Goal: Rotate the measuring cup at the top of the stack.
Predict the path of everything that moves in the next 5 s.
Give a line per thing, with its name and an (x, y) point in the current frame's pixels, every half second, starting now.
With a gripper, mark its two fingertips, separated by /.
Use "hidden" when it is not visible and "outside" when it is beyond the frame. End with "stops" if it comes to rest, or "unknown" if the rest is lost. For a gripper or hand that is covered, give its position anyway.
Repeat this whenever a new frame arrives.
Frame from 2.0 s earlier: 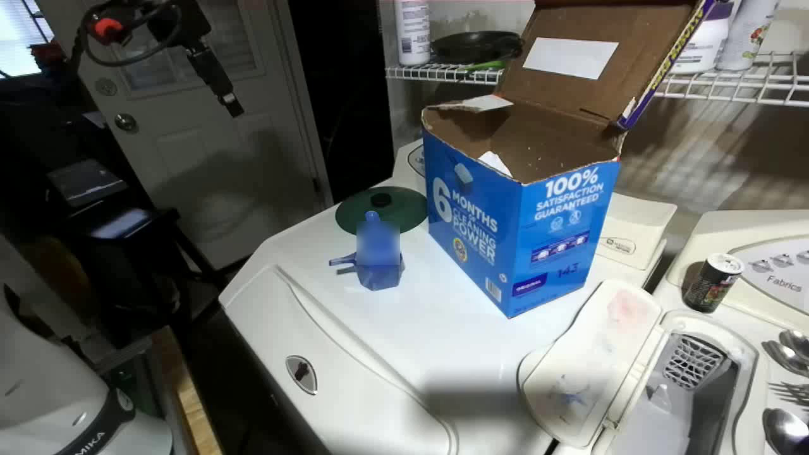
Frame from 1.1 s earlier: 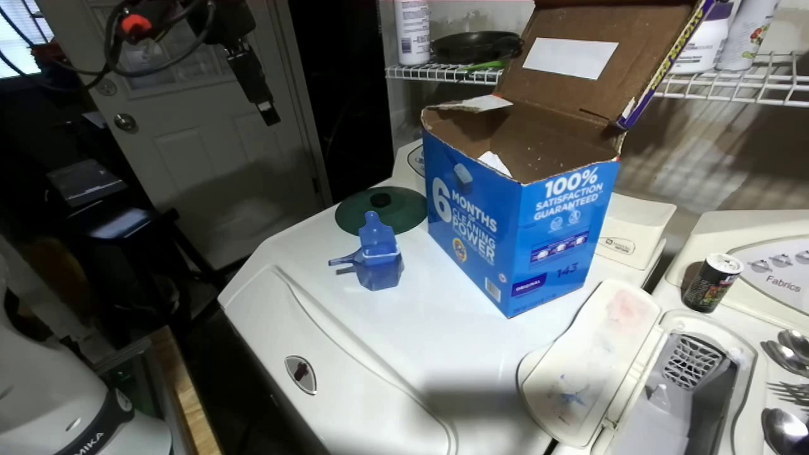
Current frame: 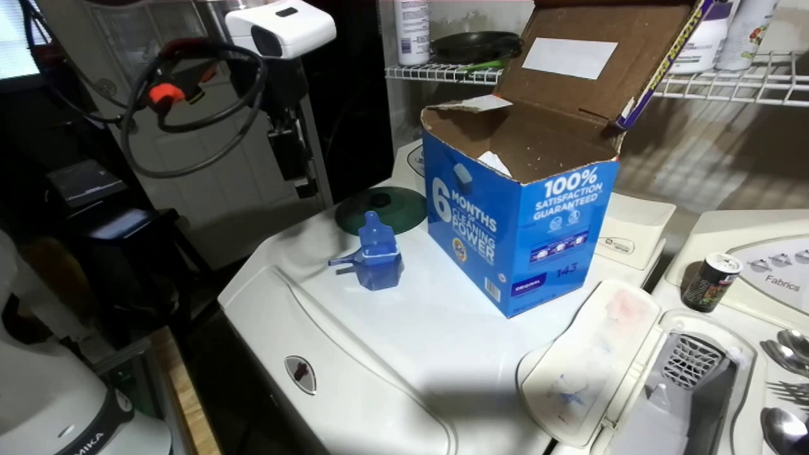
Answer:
gripper: (309, 195)/(308, 162) (319, 217)/(319, 181) (350, 254)/(344, 214) (377, 268)/(368, 230) (386, 274)/(378, 235) (388, 269)/(382, 236) (387, 267)/(383, 241) (384, 261)/(383, 252) (383, 255)/(383, 253) (383, 246)/(383, 245) (383, 237)/(383, 236)

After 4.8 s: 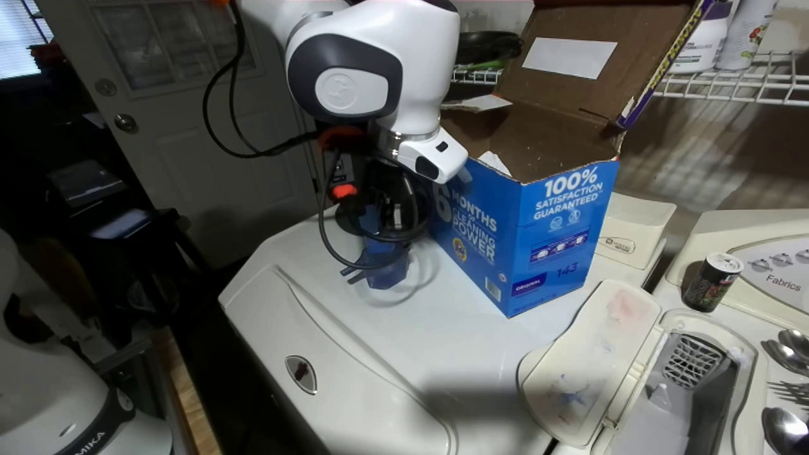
blue measuring cup: (378, 233) (358, 231) (348, 233) (344, 236) (339, 240) (359, 238) (378, 236) (381, 234) (377, 238) (372, 244) (367, 251)
gripper: (384, 242)/(384, 240) (374, 234)/(373, 233) (357, 231)/(356, 230) (358, 223)/(357, 223) (364, 233)/(363, 232) (387, 230)/(385, 230) (403, 222)/(402, 222) (405, 217)/(403, 217) (399, 221)/(397, 222) (394, 228)/(392, 229) (391, 236)/(390, 236)

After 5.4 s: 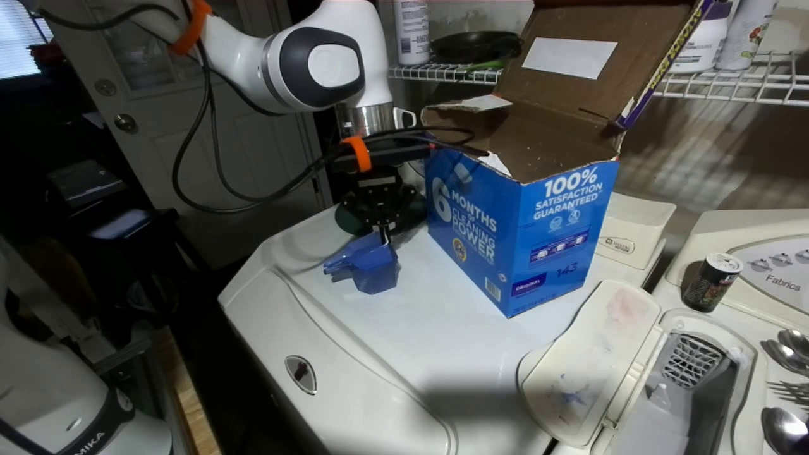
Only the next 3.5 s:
gripper: (388, 241)/(387, 242) (386, 246)/(385, 246) (387, 248)/(385, 248) (387, 250)/(385, 249) (389, 254)/(388, 254) (394, 256)/(382, 254) (401, 241)/(366, 236) (388, 218)/(347, 212)

